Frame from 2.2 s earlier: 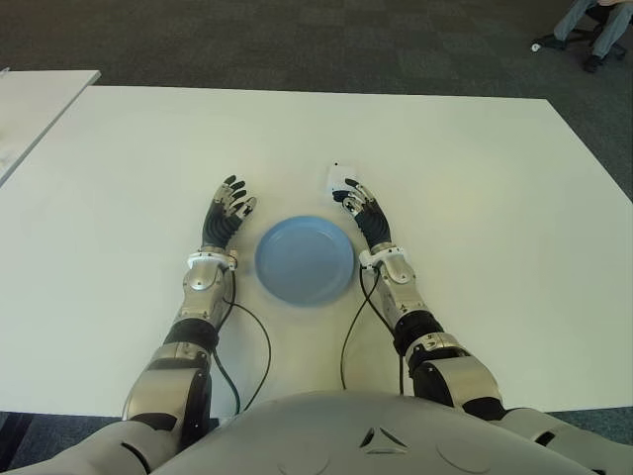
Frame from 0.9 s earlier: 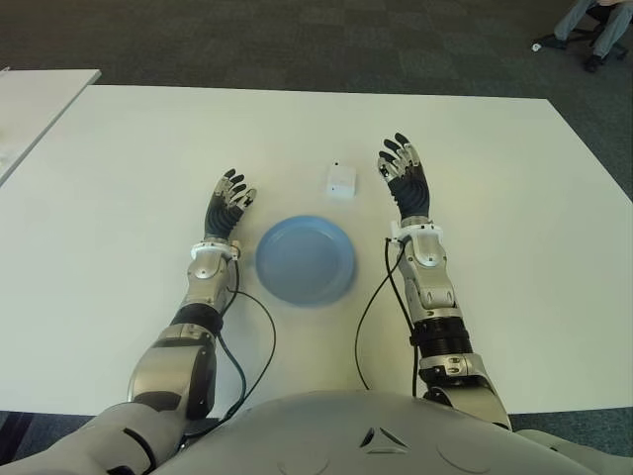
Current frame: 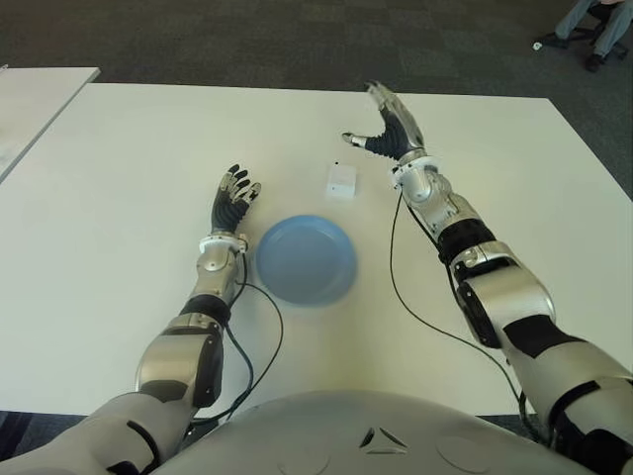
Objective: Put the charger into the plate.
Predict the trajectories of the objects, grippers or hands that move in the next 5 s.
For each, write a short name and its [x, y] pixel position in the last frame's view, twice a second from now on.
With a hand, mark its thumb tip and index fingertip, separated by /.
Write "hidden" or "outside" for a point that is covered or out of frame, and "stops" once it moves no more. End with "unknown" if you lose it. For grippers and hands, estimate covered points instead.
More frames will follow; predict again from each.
white charger: [341, 181] [341, 181] [341, 181] [341, 181] [340, 182] [338, 182] [344, 180] [352, 177] [364, 176] stops
left robot hand: [258, 184]/[237, 166] [262, 184]/[240, 165] [263, 184]/[242, 165] [263, 184]/[242, 165] [264, 186]/[244, 167] [267, 189]/[246, 169] stops
right robot hand: [344, 137]/[369, 85] [348, 190]/[345, 144] [349, 201]/[345, 159] [350, 207]/[347, 167] [352, 212]/[348, 172] [354, 216]/[347, 175] [363, 214]/[353, 180] [374, 211]/[360, 185] [385, 211]/[366, 192] stops

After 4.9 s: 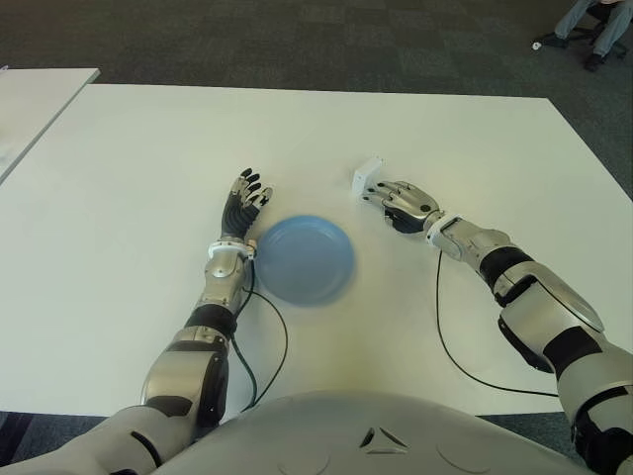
right robot hand: [386, 212]/[364, 197] [386, 220]/[368, 197] [384, 231]/[364, 201] [378, 236]/[354, 192] [372, 237]/[348, 187] [363, 230]/[343, 182] [355, 224]/[341, 177] [350, 219]/[341, 173] [352, 215]/[346, 171] [356, 213]/[352, 168] [366, 234]/[361, 194]

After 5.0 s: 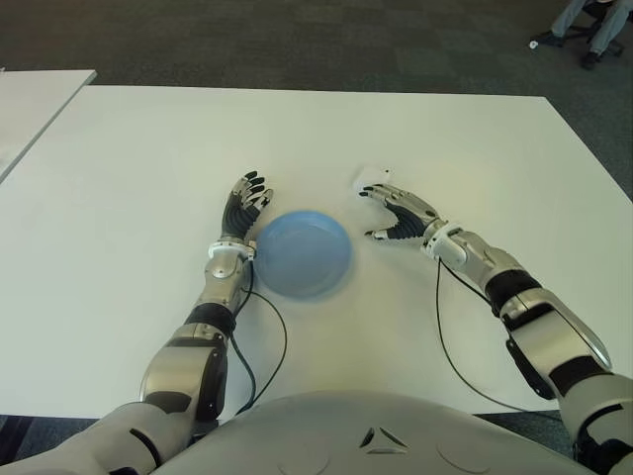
white charger: [372, 181] [368, 215] [366, 233] stops
right robot hand: [366, 234]/[361, 194] [368, 273]/[355, 230] [376, 292]/[358, 246] [376, 288]/[358, 242] [374, 287]/[356, 240] [373, 281]/[355, 233] [367, 255]/[358, 202] [350, 217]/[363, 170] [352, 212]/[372, 171] [353, 218]/[377, 179] [354, 230]/[380, 189]

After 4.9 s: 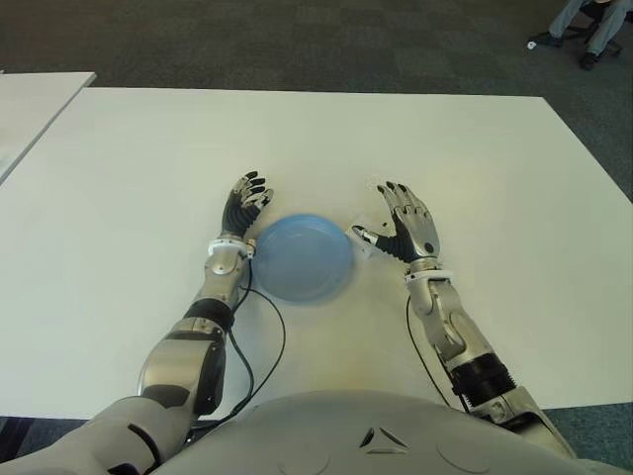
right robot hand: [353, 228]/[379, 187] [358, 240]/[383, 199] [363, 248]/[388, 208] [363, 249]/[387, 210] [361, 250]/[385, 213] [360, 248]/[384, 212] [359, 247]/[382, 211] [358, 247]/[381, 210] stops

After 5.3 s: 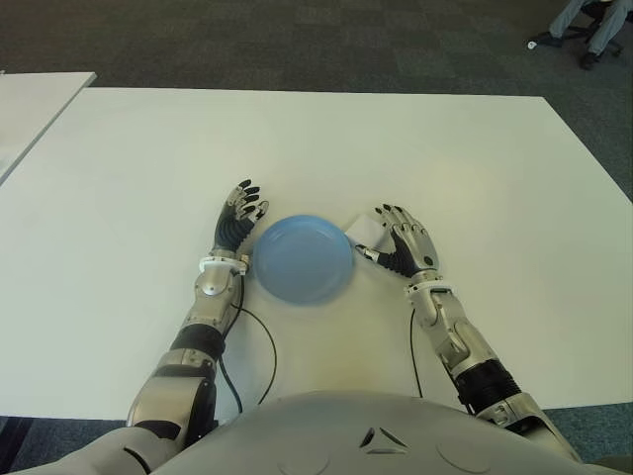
white charger: [366, 236] [366, 236] [366, 236] [366, 236] [366, 235] [366, 234] [366, 233] [367, 232] [369, 231] [372, 230] [377, 222]
right robot hand: [357, 246]/[377, 209] [358, 249]/[374, 213] [358, 251]/[372, 217] [358, 251]/[373, 217] [356, 250]/[373, 215] [355, 250]/[375, 211] [356, 251]/[377, 211] [357, 251]/[379, 215] [359, 251]/[382, 216] [362, 249]/[386, 214] [367, 242]/[392, 206]

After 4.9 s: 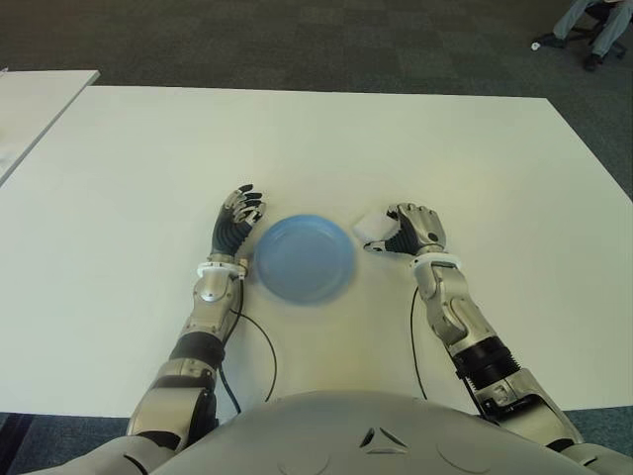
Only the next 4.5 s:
white charger: [375, 229] [388, 197] [388, 174] [367, 177] [346, 192] [328, 207] [313, 220] [308, 227] [312, 249] [308, 267]
right robot hand: [365, 247]/[389, 213] [373, 218]/[404, 181] [371, 199]/[405, 157] [352, 204]/[382, 160] [334, 218]/[360, 174] [318, 231]/[343, 188] [304, 243]/[328, 201] [299, 250]/[322, 208] [293, 248]/[317, 219] [290, 240]/[308, 203]

